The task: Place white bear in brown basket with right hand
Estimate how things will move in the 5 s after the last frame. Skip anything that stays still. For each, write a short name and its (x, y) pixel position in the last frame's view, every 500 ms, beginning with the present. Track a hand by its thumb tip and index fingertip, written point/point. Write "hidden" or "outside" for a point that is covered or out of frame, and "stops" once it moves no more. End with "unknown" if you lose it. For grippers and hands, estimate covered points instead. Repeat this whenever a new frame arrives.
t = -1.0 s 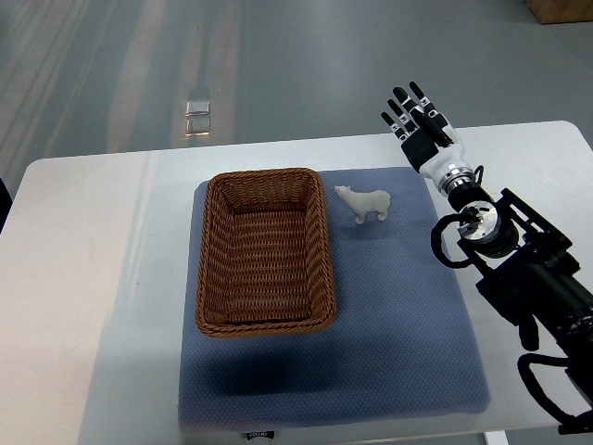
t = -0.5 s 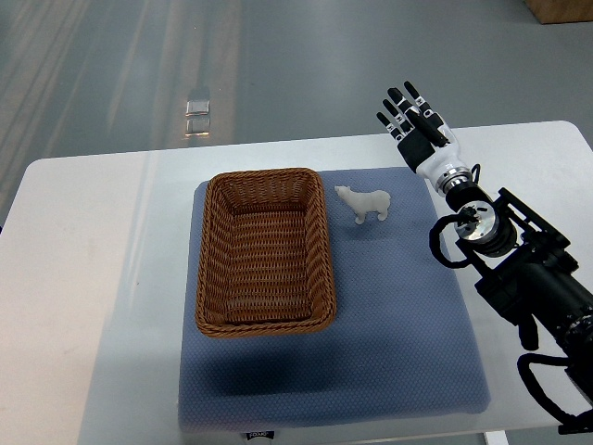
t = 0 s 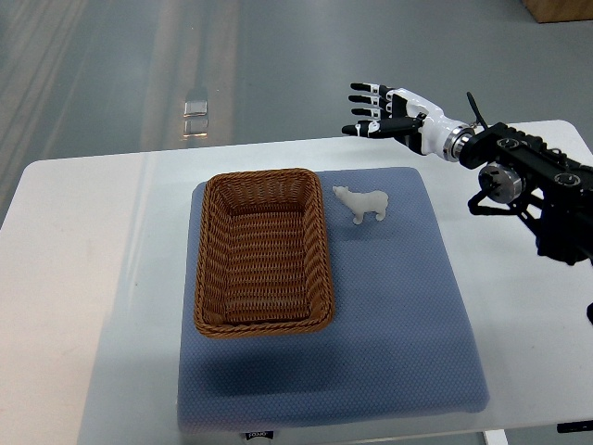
white toy bear: (365, 203) (365, 203) (365, 203) (364, 203) (367, 200) (375, 138) (346, 84) (268, 136) (242, 200) (255, 215) (255, 228)
right robot hand: (344, 131)/(351, 85) (396, 184)/(372, 141) (372, 201)/(352, 162) (365, 216)/(351, 183) (364, 216)/(356, 184) (372, 154)/(366, 118) (346, 102)/(337, 59) (270, 155)/(260, 113) (245, 218)/(233, 180) (258, 234)/(247, 196) (264, 242)/(246, 207)

